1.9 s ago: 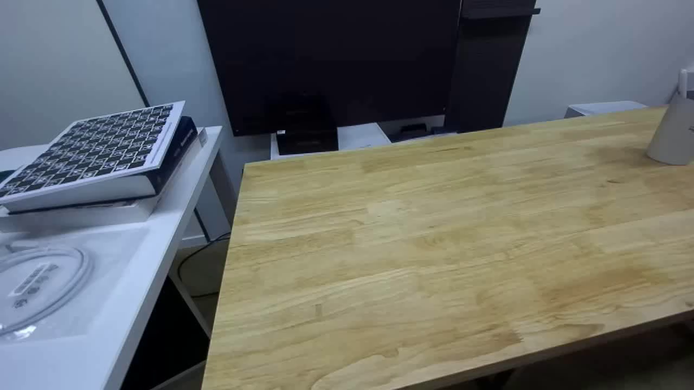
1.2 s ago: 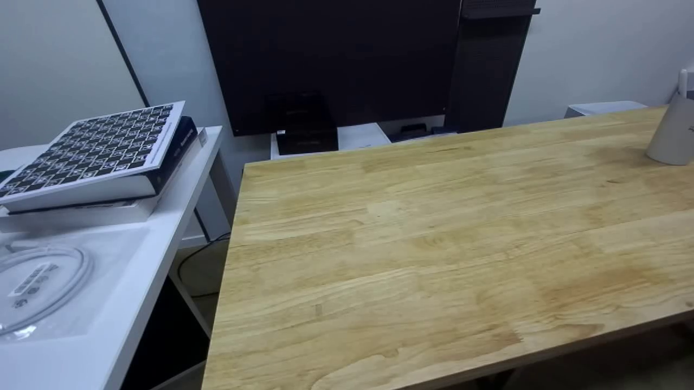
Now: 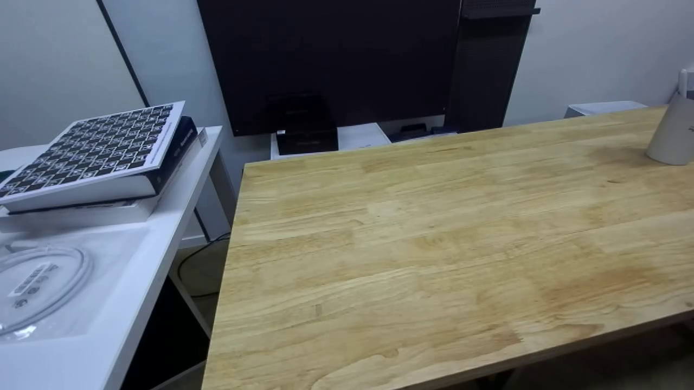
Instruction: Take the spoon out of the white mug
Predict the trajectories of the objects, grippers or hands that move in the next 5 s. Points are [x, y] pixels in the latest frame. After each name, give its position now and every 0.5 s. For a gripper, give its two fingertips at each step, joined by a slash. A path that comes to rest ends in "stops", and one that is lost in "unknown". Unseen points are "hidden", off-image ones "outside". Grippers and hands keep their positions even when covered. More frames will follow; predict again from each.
black two-finger gripper: outside outside outside outside outside outside outside [682, 3]/[693, 5] [674, 30]/[693, 32] [667, 49]/[693, 52] [663, 63]/[693, 66]

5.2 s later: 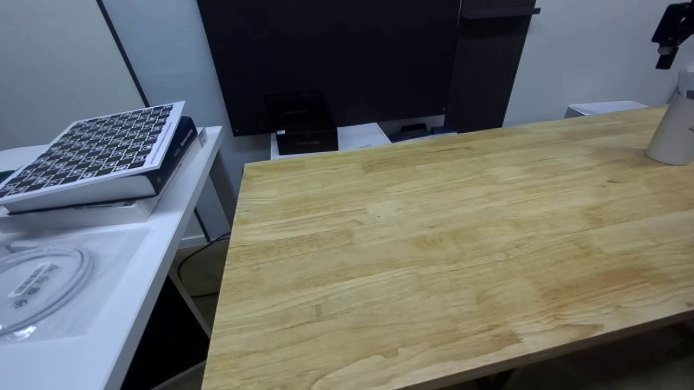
metal spoon with white handle: [679, 113] [679, 113] [679, 113] [679, 113] [681, 92] [689, 47] hidden [645, 30] [631, 90] [630, 138] [627, 154]
black two-finger gripper: [663, 67]/[693, 70] [662, 75]/[693, 78] [665, 82]/[692, 85] [673, 81]/[687, 82] [673, 77]/[685, 77] outside outside outside [615, 55]/[628, 55] [612, 96]/[625, 97] [609, 114]/[622, 115]

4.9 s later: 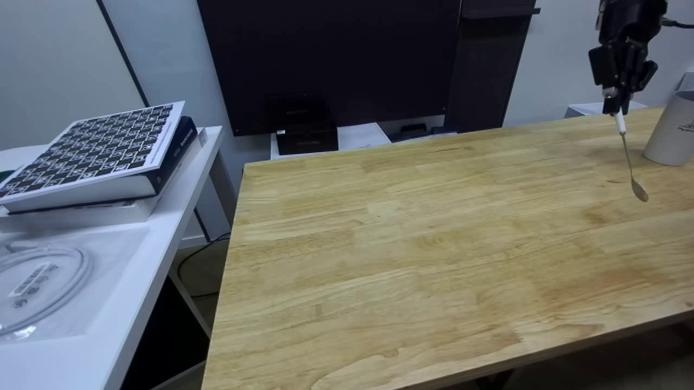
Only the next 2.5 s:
metal spoon with white handle: [628, 153] [621, 160] [618, 173] [613, 177] [602, 192] [602, 192]
black two-finger gripper: [609, 113]/[622, 114] [604, 120]/[616, 121] [600, 133]/[612, 134] [591, 136]/[604, 138] [569, 117]/[597, 122] [547, 73]/[582, 75]

